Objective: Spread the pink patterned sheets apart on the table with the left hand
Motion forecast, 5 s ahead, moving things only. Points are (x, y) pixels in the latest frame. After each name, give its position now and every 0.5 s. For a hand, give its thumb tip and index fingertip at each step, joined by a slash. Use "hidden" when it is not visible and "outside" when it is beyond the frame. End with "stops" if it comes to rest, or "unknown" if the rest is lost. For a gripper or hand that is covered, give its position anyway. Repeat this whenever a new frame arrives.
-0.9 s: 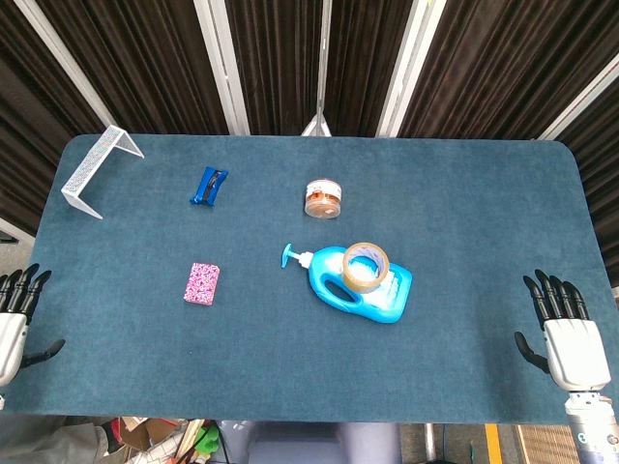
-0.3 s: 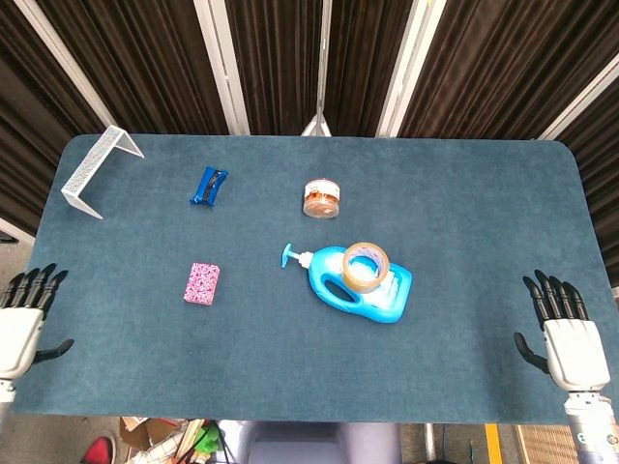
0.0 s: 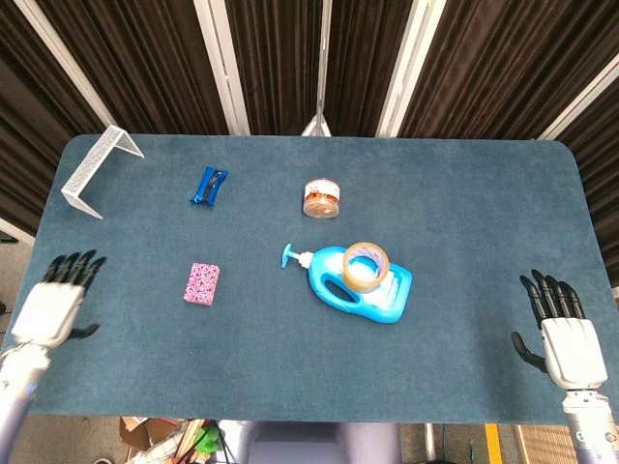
pink patterned sheets: (202, 283) (202, 283) (202, 283) (210, 285) (227, 296) (239, 309) stops
left robot hand: (99, 325)/(105, 258) (155, 309)/(171, 248) (192, 306)/(210, 255) (204, 308)/(221, 262) (218, 319)/(239, 272) (224, 330)/(247, 280) (206, 318)/(229, 258) (190, 307)/(206, 249) (195, 305)/(209, 254) (200, 304)/(212, 255) (187, 304)/(199, 255)

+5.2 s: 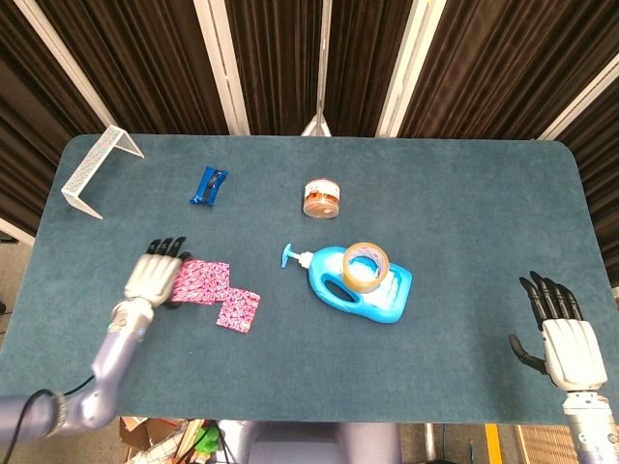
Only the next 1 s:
pink patterned sheets: (189, 280) (164, 320) (163, 323)
left robot hand: (177, 304)/(190, 255) (151, 344)/(168, 295) (144, 347)/(162, 284)

